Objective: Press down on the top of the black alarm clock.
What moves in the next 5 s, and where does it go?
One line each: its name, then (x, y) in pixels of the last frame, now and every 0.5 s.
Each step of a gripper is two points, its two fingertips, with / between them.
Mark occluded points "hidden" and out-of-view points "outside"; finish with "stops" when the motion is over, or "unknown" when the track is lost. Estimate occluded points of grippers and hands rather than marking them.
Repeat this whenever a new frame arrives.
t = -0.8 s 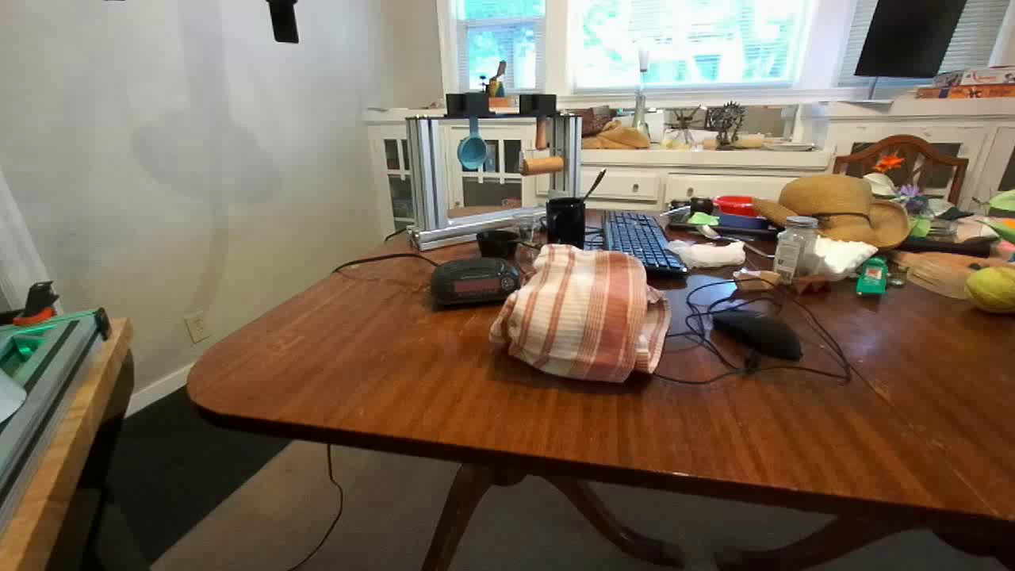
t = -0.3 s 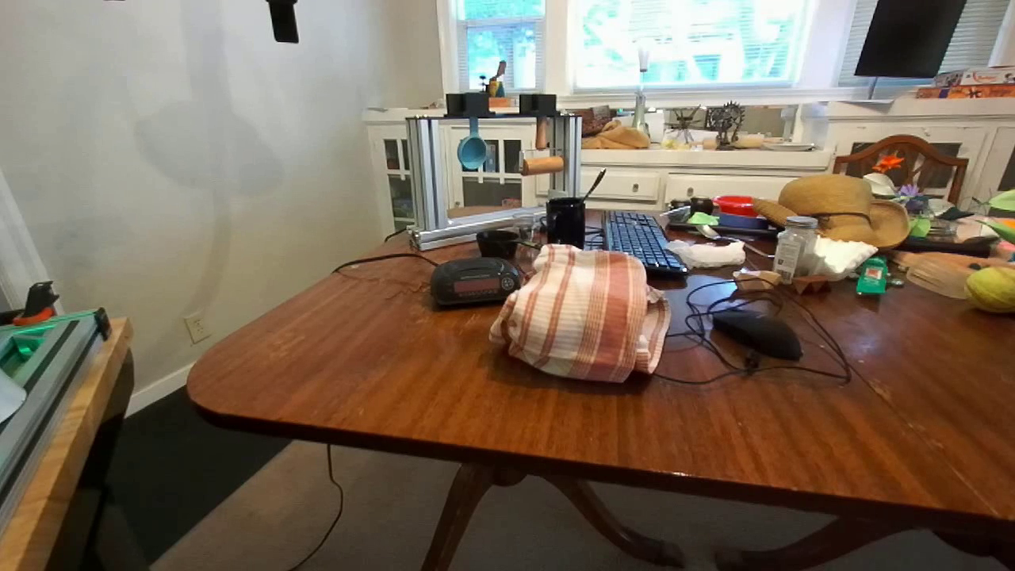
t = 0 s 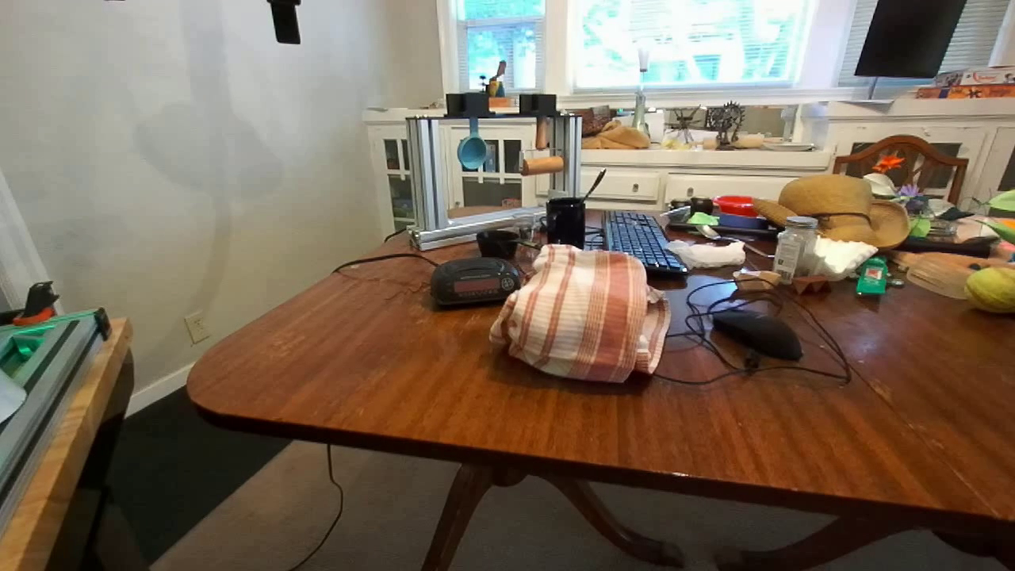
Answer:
gripper: (289, 3)/(290, 42) (406, 79)/(361, 92) (444, 160)/(385, 154) (465, 198)/(438, 198) (467, 218)/(466, 218) (466, 218)/(466, 218) (467, 229)/(466, 229) (471, 252)/(470, 252) (471, 265)/(470, 265) stops

